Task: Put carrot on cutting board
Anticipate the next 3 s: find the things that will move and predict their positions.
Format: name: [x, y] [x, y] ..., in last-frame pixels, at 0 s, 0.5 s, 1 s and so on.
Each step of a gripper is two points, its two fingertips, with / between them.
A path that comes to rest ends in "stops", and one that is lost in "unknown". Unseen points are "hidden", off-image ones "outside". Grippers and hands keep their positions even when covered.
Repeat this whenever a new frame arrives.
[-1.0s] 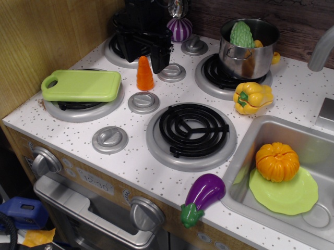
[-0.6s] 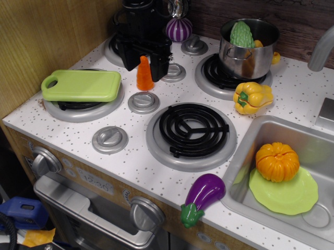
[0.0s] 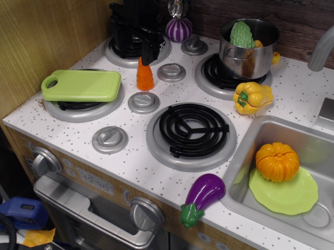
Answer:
orange toy carrot: [145, 75] [145, 75] [145, 75] [145, 76] [142, 55] [119, 60] [96, 66]
black robot gripper: [123, 49]/[146, 65] [126, 53]/[149, 66] [130, 66]/[152, 78] [136, 73]/[151, 80] [134, 53]/[150, 59] [111, 57]/[126, 64] [89, 61]/[103, 69]

